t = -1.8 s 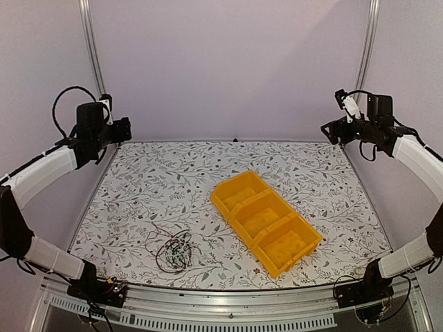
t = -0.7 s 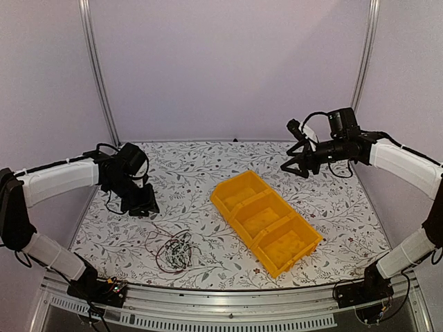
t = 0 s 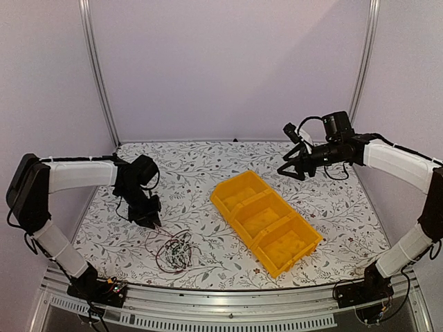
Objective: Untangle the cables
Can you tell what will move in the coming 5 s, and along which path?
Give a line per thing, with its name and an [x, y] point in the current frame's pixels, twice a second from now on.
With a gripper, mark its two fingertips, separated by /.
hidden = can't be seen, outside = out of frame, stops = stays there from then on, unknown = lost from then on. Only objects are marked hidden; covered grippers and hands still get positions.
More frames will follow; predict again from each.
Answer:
thin dark red cable: [162, 238] [174, 204] [185, 183] [193, 178] [210, 169] [236, 163] [240, 189] [241, 196] stops
robot's left gripper: [157, 228]/[161, 226] [173, 193]/[173, 193] [180, 174]/[180, 174] [188, 167]/[188, 167] [175, 183]/[184, 182] [172, 183]/[181, 181] [171, 187]/[181, 185] [175, 196]/[185, 194] [154, 231]/[163, 228] [151, 259]/[161, 257] [170, 243]/[174, 243]
robot's right gripper: [278, 172]/[283, 159] [259, 157]/[261, 147] [216, 171]/[216, 161] [203, 179]/[203, 178] [213, 165]/[213, 165] [245, 163]/[245, 163] [248, 189]/[248, 189] [248, 191]/[251, 185] [255, 178]/[257, 171] [250, 182]/[252, 176] [250, 182]/[252, 177]

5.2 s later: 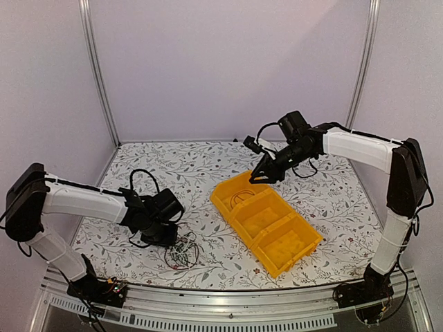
thicker red cable: [181, 252] [172, 216] [181, 220] [188, 211] [196, 179] [204, 148] [222, 133] [226, 156] [235, 174] [238, 171] [236, 166]
long white cable: [181, 250] [182, 244] [185, 246] [184, 245] [182, 241] [179, 237] stops
short white cable: [182, 252] [183, 246] [185, 248] [185, 247] [182, 243] [180, 239] stops
dark green-black cable bundle: [182, 250] [183, 245] [185, 246] [185, 245] [182, 241] [180, 237] stops
robot's left gripper: [170, 242]/[170, 242] [166, 199]/[166, 199] [183, 203]/[183, 203] [191, 200]/[191, 200] [197, 214]/[199, 215] [184, 244]/[185, 245] [186, 233]/[191, 234] [180, 220]/[188, 221] [169, 211]/[178, 211] [164, 214]/[173, 213] [165, 214]/[174, 213]
robot's right gripper: [250, 182]/[252, 177] [230, 167]/[231, 159] [201, 181]/[200, 170] [200, 184]/[200, 184] [202, 179]/[202, 178] [222, 94]/[222, 94] [245, 76]/[245, 75] [246, 105]/[247, 104] [250, 132]/[250, 132] [248, 124]/[248, 124] [251, 139]/[251, 138]

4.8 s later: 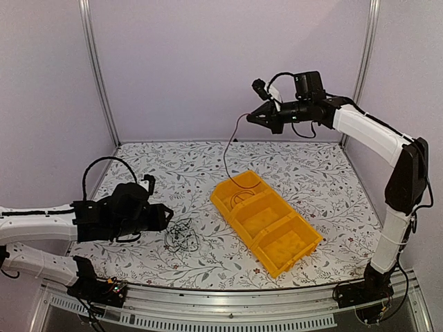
thicker red cable: [236, 156] [235, 183] [237, 192] [237, 194] [239, 193] stops
long white cable: [180, 236] [180, 236] [180, 236] [180, 236] [180, 236] [180, 236] [180, 236] [180, 236] [176, 226] [165, 197] [176, 200]
short white cable: [181, 238] [181, 238] [181, 238] [181, 238] [181, 238] [181, 238] [181, 238] [181, 238] [178, 231] [169, 209] [181, 217]
dark green-black cable bundle: [181, 236] [181, 236] [181, 236] [181, 236] [181, 236] [181, 236] [181, 236] [181, 236] [178, 229] [169, 208] [184, 217]
robot's left gripper: [164, 214]/[173, 214] [166, 212]/[175, 212] [179, 216]/[188, 217] [186, 201]/[195, 201] [177, 198]/[187, 198] [178, 202]/[187, 203] [169, 215]/[179, 215] [166, 228]/[174, 227] [168, 219]/[169, 219] [162, 176]/[162, 176] [171, 176]/[171, 176]
robot's right gripper: [249, 119]/[249, 119] [255, 159]/[255, 158] [251, 184]/[251, 184] [245, 189]/[245, 189] [249, 186]/[252, 179] [252, 157]/[255, 148] [257, 176]/[258, 170] [252, 177]/[254, 170] [242, 169]/[244, 163] [198, 163]/[198, 149] [177, 178]/[177, 170]

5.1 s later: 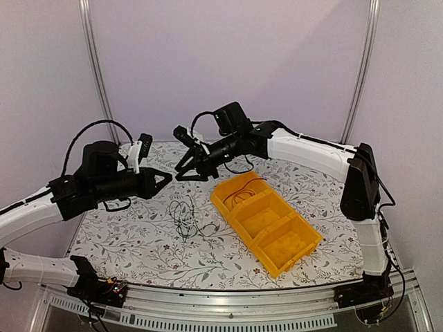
long white cable: [178, 201] [179, 202] [179, 195] [167, 138] [193, 82] [210, 89] [226, 96] [217, 96] [207, 98] [213, 66] [236, 111]
short white cable: [184, 219] [184, 219] [187, 218] [177, 189] [188, 128] [206, 136] [230, 148] [221, 143] [210, 146] [184, 198] [178, 203]
robot's left gripper: [171, 177]/[171, 177] [170, 178]/[174, 178] [177, 201]/[186, 201] [191, 213]/[193, 213] [189, 214]/[189, 214] [182, 184]/[192, 185] [197, 153]/[211, 158] [215, 152]/[229, 157] [216, 148]/[218, 148] [187, 191]/[187, 191] [179, 190]/[179, 190]
robot's right gripper: [177, 179]/[177, 171] [177, 180]/[177, 179] [175, 172]/[175, 172] [168, 112]/[168, 112] [212, 21]/[212, 21] [227, 62]/[227, 62] [223, 65]/[223, 65] [216, 72]/[216, 72] [209, 72]/[209, 72] [222, 35]/[222, 35] [244, 88]/[244, 88]

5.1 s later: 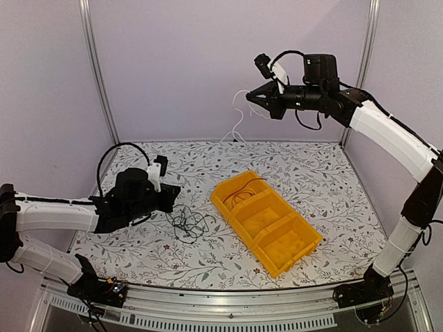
long white cable: [240, 120] [257, 160] [260, 192] [259, 210] [258, 216] [253, 217] [249, 217] stops
short white cable: [177, 203] [177, 204] [178, 206] [176, 205] [175, 206] [175, 206] [181, 200] [205, 187] [214, 196] [217, 201] [218, 200]
robot's left gripper: [179, 189]/[179, 189] [179, 191]/[179, 191] [180, 194]/[181, 194] [178, 192]/[178, 192] [177, 194]/[177, 194] [177, 194]/[177, 194] [180, 188]/[180, 188] [206, 173]/[207, 173] [217, 182]/[217, 182] [218, 190]/[218, 190] [216, 192]/[216, 193]
robot's right gripper: [248, 97]/[248, 97] [264, 136]/[264, 136] [272, 169]/[272, 169] [263, 197]/[263, 197] [257, 212]/[257, 211] [253, 211]/[253, 211] [257, 199]/[259, 191] [230, 167]/[231, 158] [217, 168]/[217, 156] [212, 170]/[211, 164] [217, 175]/[214, 162]

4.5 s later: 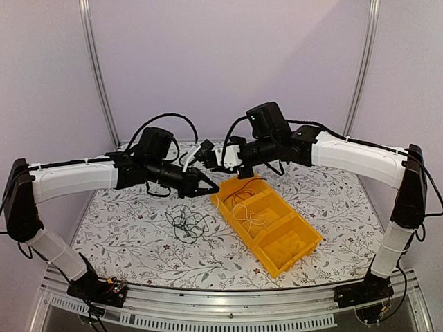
short white cable: [217, 201] [218, 200] [219, 199] [221, 200] [219, 194] [225, 153] [230, 152] [228, 154] [232, 155] [249, 152] [250, 177]
robot's left gripper: [218, 190]/[218, 190] [216, 192]/[216, 193] [219, 195]/[219, 195] [220, 195]/[220, 195] [217, 193]/[218, 194] [215, 201]/[216, 201] [196, 188]/[203, 196] [214, 176]/[221, 184] [222, 169]/[223, 169] [202, 192]/[202, 192] [222, 182]/[222, 182]
robot's right gripper: [212, 170]/[211, 164] [217, 175]/[214, 162] [218, 178]/[213, 162] [215, 184]/[212, 177] [216, 174]/[216, 174] [236, 141]/[236, 141] [243, 142]/[243, 142] [241, 144]/[241, 144] [239, 144]/[239, 143] [275, 132]/[275, 132] [281, 166]/[281, 166]

